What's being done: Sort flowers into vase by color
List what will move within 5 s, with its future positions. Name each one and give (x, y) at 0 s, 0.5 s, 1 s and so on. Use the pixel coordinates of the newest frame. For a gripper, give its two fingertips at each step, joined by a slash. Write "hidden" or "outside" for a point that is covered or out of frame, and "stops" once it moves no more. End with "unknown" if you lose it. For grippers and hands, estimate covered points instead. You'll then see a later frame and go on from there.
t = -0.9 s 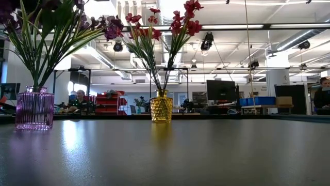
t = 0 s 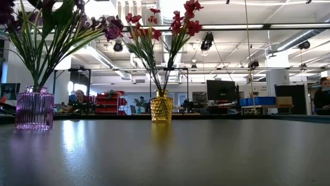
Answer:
right gripper: outside outside outside outside outside (273, 9)/(275, 7) (277, 31)/(279, 28) (288, 32)/(290, 30) (275, 36)/(277, 33) (261, 44)/(263, 42) (260, 47)/(262, 44)

